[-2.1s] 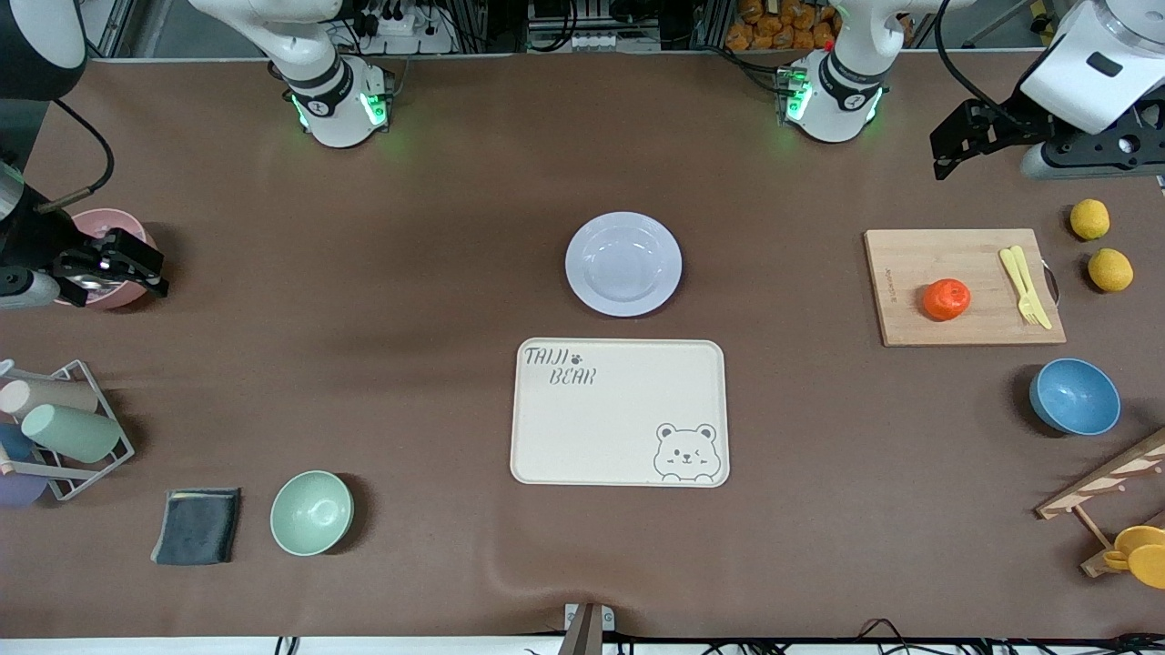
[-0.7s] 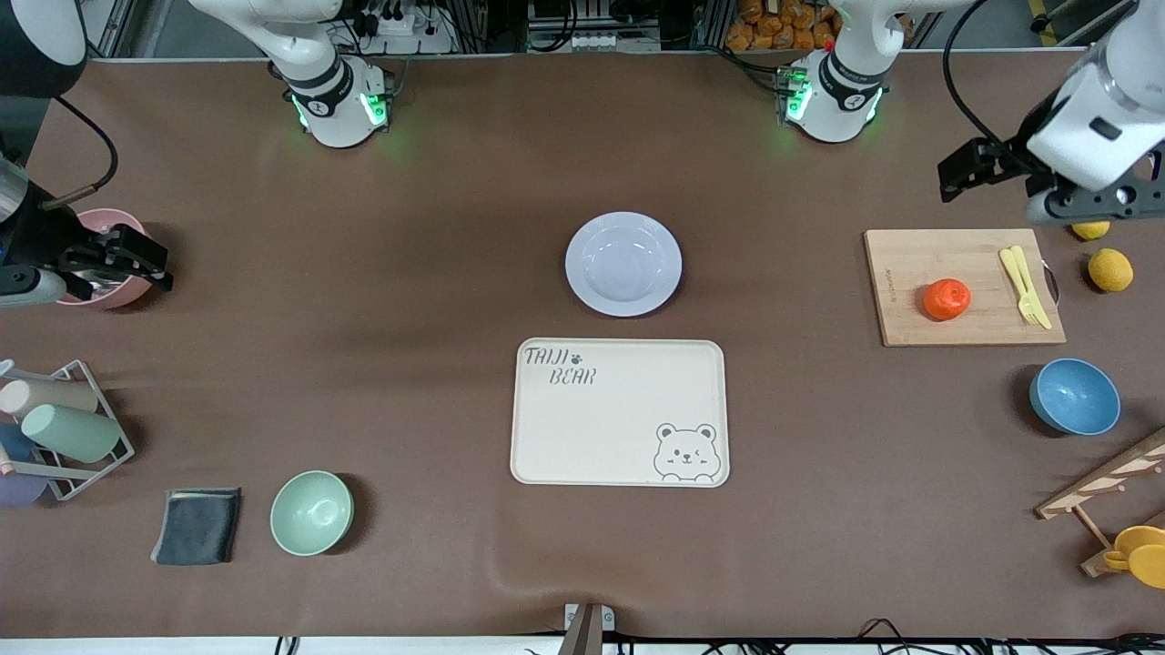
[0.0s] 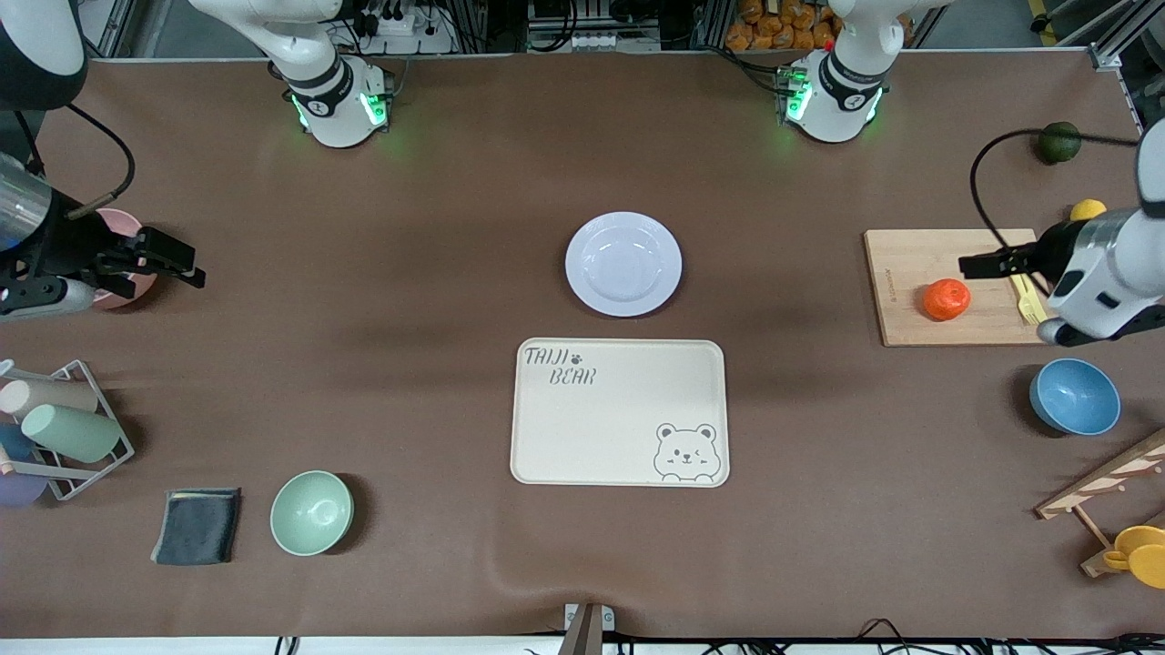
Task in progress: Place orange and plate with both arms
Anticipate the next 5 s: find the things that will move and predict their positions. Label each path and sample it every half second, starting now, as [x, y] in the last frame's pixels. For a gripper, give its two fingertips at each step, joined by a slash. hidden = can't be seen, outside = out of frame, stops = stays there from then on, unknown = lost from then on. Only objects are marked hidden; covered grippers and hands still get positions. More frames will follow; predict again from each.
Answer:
robot's left gripper: [964, 264]/[1027, 249] [936, 281]/[993, 267] [934, 287]/[989, 274] [926, 298]/[979, 286] [928, 295]/[978, 285] [937, 297]/[987, 289] [927, 304]/[976, 298] [930, 308]/[968, 303] [897, 308]/[940, 306] [779, 286]/[820, 279] [658, 268]/[695, 257]
robot's right gripper: [136, 292]/[200, 282] [189, 302]/[242, 295] [231, 299]/[282, 299] [254, 302]/[299, 304] [262, 301]/[305, 304] [263, 301]/[306, 305] [264, 302]/[306, 306] [263, 303]/[305, 307] [260, 305]/[301, 310] [258, 307]/[297, 312] [282, 307]/[314, 313]

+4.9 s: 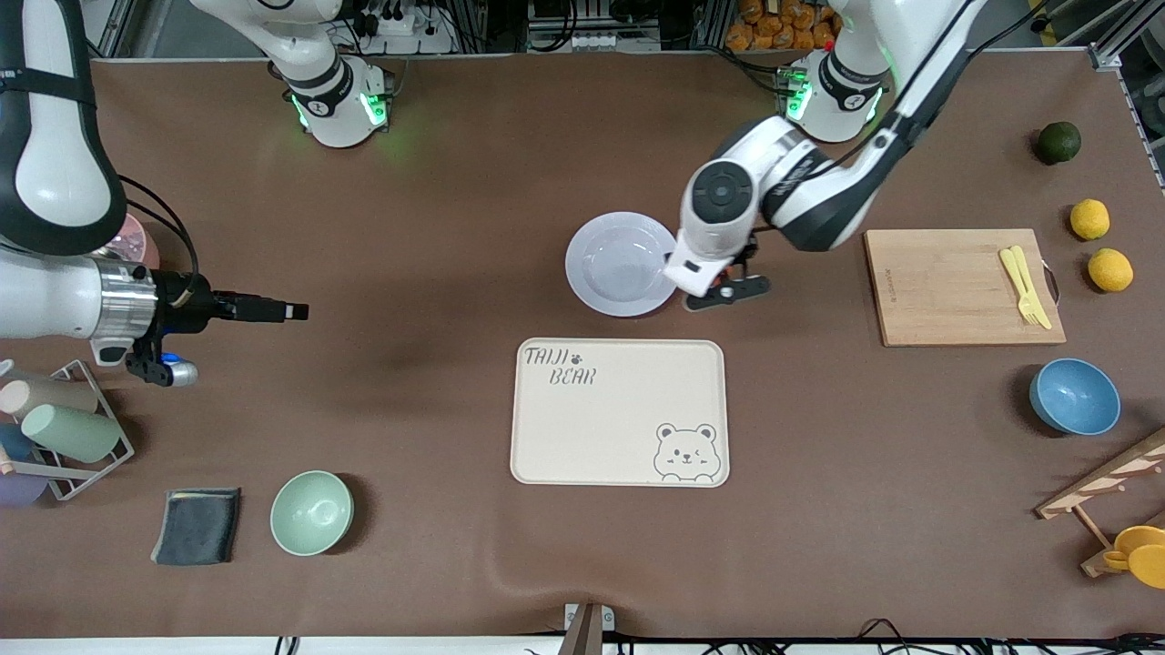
robot's left gripper: [689, 271]/[727, 261] [610, 261]/[645, 249] [607, 274]/[640, 261] [599, 284]/[642, 267] [649, 313]/[697, 291] [767, 338]/[825, 320] [857, 326]/[923, 319] [936, 254]/[1010, 254] [938, 200]/[1016, 210] stops
robot's right gripper: [273, 305]/[307, 312] [322, 315]/[351, 316] [375, 323]/[397, 320] [410, 317]/[432, 310] [463, 314]/[475, 302] [521, 305]/[532, 296] [540, 295]/[551, 288] [554, 286]/[565, 280] [566, 280]/[576, 274] [568, 278]/[578, 273] [576, 274]/[582, 271]

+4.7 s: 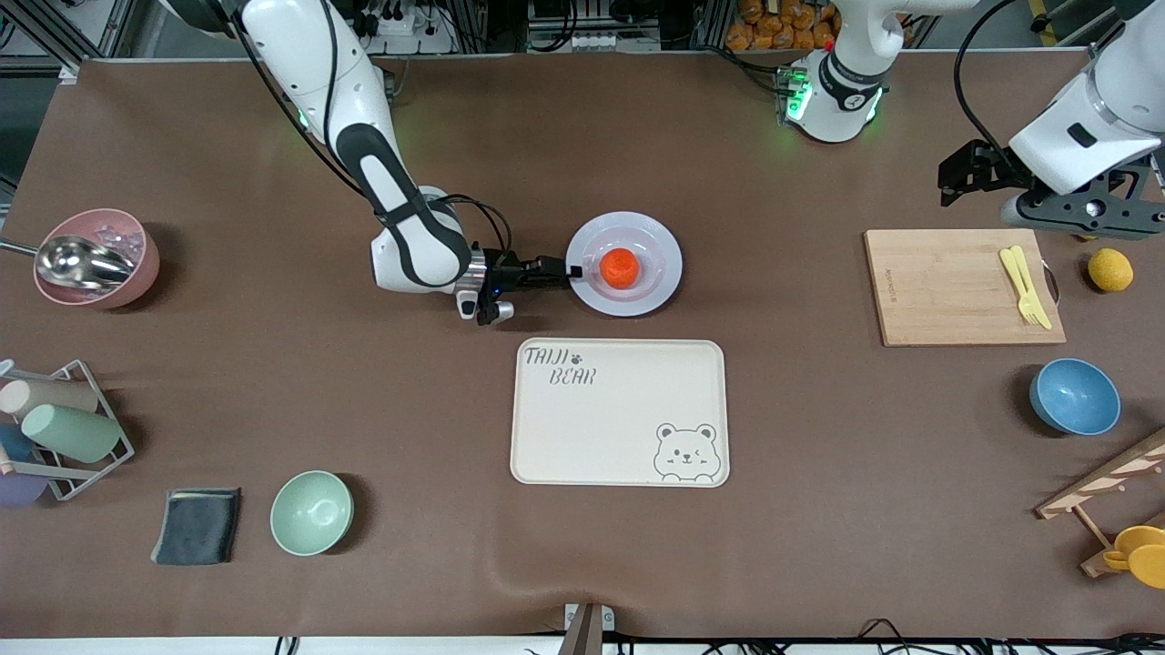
orange: [619, 269] [636, 272] [654, 272] [666, 272] [664, 315] [652, 377] [636, 411] [632, 417] stops
white plate: [623, 264] [629, 264] [637, 262] [648, 262] [646, 303] [635, 363] [621, 398] [617, 405] stops
robot's left gripper: [946, 201]/[1024, 210] [944, 201]/[1021, 210] [945, 201]/[1022, 210] [945, 201]/[1023, 210] [945, 201]/[1022, 210] [945, 201]/[1022, 210] [944, 201]/[1022, 210] [945, 202]/[1022, 210] [941, 204]/[1018, 213] [926, 208]/[1001, 216] [916, 208]/[992, 214]
robot's right gripper: [572, 276]/[582, 271] [580, 273]/[581, 272] [588, 269]/[589, 268] [597, 266]/[597, 266] [588, 305]/[589, 305] [578, 356]/[578, 355] [571, 387]/[571, 387] [560, 399]/[562, 398] [551, 398]/[560, 401] [530, 400]/[545, 408] [486, 402]/[506, 412]

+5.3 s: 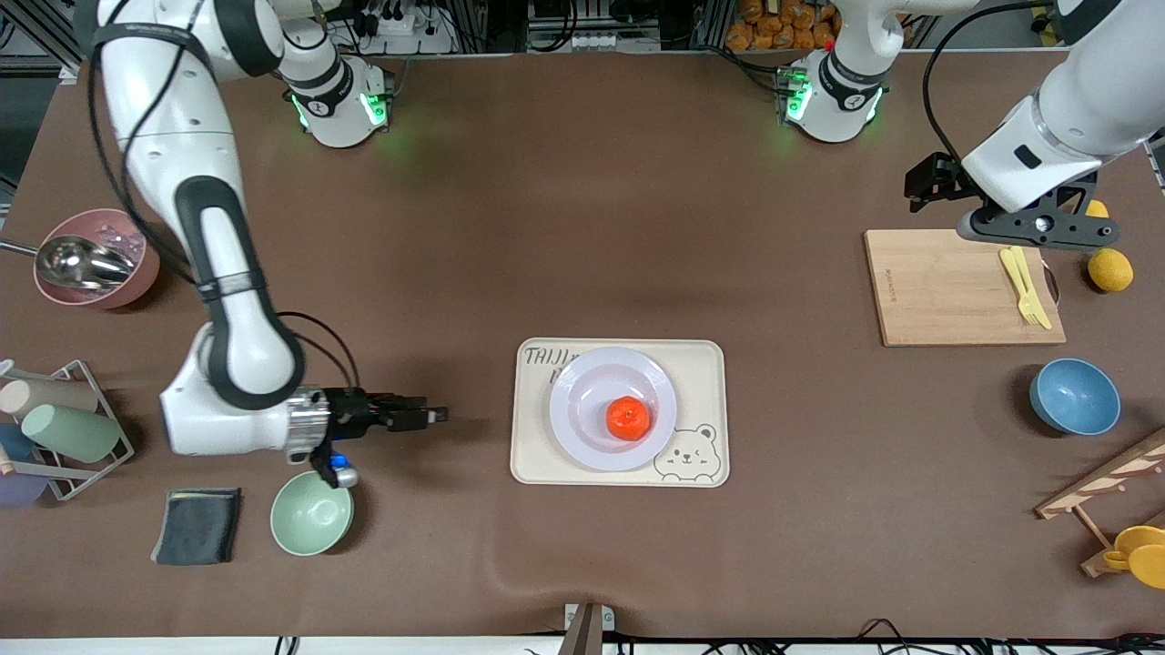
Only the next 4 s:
robot's right gripper: [423, 403]/[443, 413] [358, 402]/[383, 408] [293, 388]/[324, 390] [244, 378]/[284, 377] [203, 373]/[250, 366] [143, 357]/[207, 346] [111, 309]/[178, 301] [89, 287]/[162, 283] [81, 288]/[155, 284]

